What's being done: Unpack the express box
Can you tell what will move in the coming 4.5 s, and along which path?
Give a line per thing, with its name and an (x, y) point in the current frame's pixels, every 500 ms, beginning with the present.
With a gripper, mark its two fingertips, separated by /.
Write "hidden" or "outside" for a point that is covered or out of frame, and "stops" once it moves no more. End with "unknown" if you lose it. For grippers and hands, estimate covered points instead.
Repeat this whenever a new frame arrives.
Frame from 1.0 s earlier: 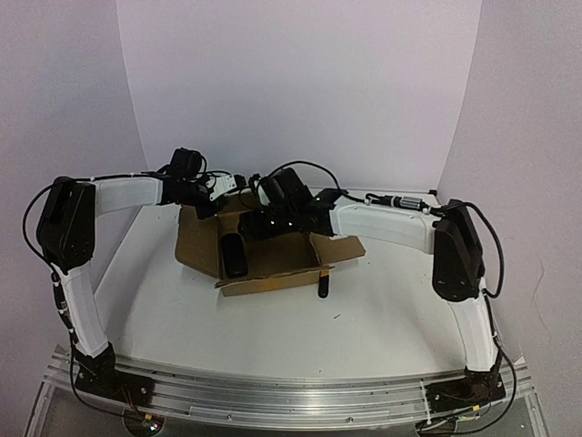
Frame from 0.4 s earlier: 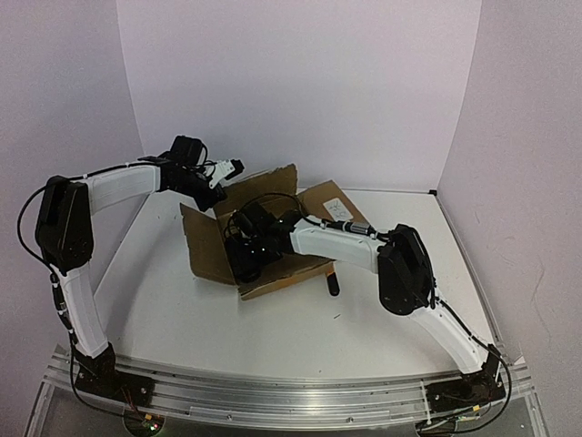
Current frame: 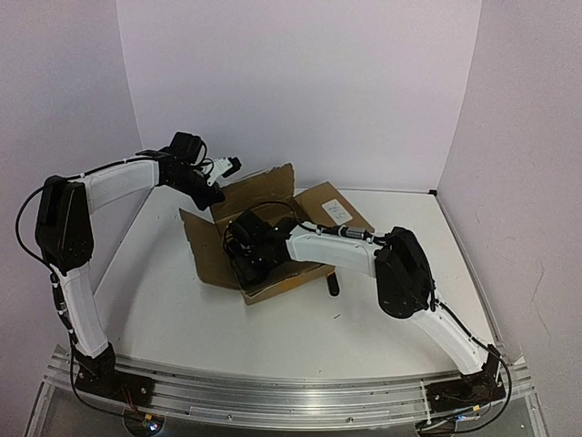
brown cardboard box: (273, 241) (270, 244) (263, 246) (258, 252) stops
black oblong case: (246, 262) (246, 259) (292, 205) (393, 198) (399, 241) (401, 258) stops
robot's left gripper: (223, 199)/(224, 199) (222, 203)/(222, 203) (218, 200)/(218, 201) (229, 202)/(229, 202) (231, 201)/(231, 202) (230, 201)/(230, 205) (229, 197)/(230, 213) (227, 176)/(232, 204) (116, 190)/(143, 186) (116, 255)/(145, 252)
robot's right gripper: (242, 274)/(266, 261) (246, 268)/(265, 259) (264, 199)/(286, 198) (382, 205)/(402, 210) (396, 256)/(414, 257) (395, 264)/(413, 263) (389, 265)/(418, 264) (389, 244)/(419, 243) (421, 228)/(454, 228) (436, 280)/(468, 281)

